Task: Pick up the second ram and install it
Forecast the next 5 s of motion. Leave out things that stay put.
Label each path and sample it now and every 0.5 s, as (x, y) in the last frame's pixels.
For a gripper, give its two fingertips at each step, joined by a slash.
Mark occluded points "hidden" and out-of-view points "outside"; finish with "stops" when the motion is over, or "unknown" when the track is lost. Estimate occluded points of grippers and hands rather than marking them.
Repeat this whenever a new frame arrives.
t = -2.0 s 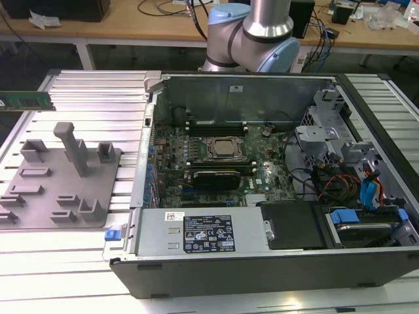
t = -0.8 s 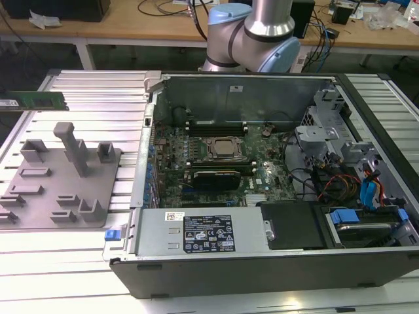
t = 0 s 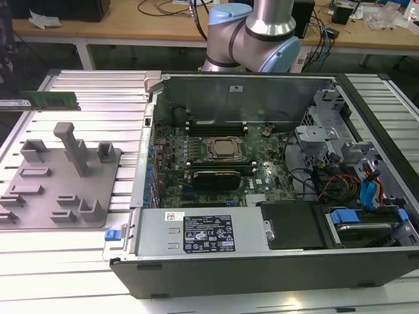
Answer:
green RAM stick: (24, 101) (38, 101) (51, 101) (64, 101) (76, 101) (87, 101) (99, 101) (106, 101) (113, 101) (121, 101) (132, 101)
gripper: (17, 112)/(17, 112) (34, 111)/(34, 111) (46, 111)/(46, 111) (58, 111)/(58, 111) (70, 111)/(70, 111) (80, 110)/(80, 110) (93, 110)/(93, 110) (102, 110)/(102, 110) (108, 110)/(108, 110) (114, 110)/(114, 110) (123, 109)/(123, 109)

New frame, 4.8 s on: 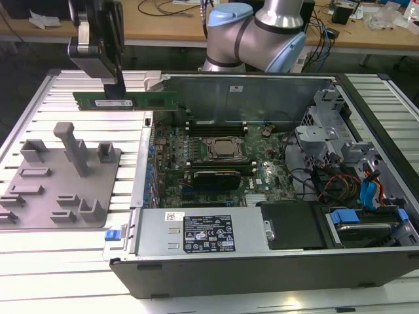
green RAM stick: (126, 101) (140, 101) (156, 101) (174, 103) (194, 106) (201, 107) (206, 108) (209, 111) (213, 113) (216, 116) (216, 118)
gripper: (119, 110)/(119, 110) (127, 109)/(127, 109) (150, 109)/(150, 109) (169, 109)/(169, 109) (187, 113)/(187, 113) (197, 114)/(197, 114) (199, 114)/(199, 114) (202, 117)/(202, 117) (206, 119)/(206, 119) (209, 121)/(209, 121) (210, 123)/(210, 123)

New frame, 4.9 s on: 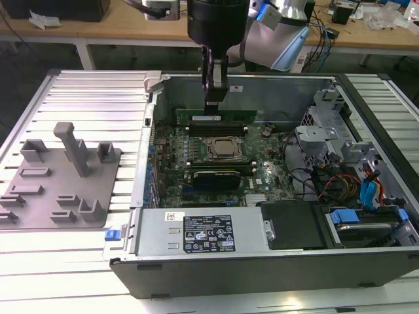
green RAM stick: (217, 117) (215, 122) (214, 127) (216, 134) (218, 135) (219, 137) (219, 140) (219, 143) (218, 147) (218, 150) (218, 153)
gripper: (210, 122)/(210, 122) (209, 126)/(209, 126) (208, 131)/(208, 131) (207, 139)/(207, 139) (212, 142)/(212, 142) (212, 142)/(212, 142) (212, 142)/(212, 142) (212, 144)/(212, 144) (212, 151)/(212, 151) (211, 155)/(211, 155) (211, 159)/(211, 159)

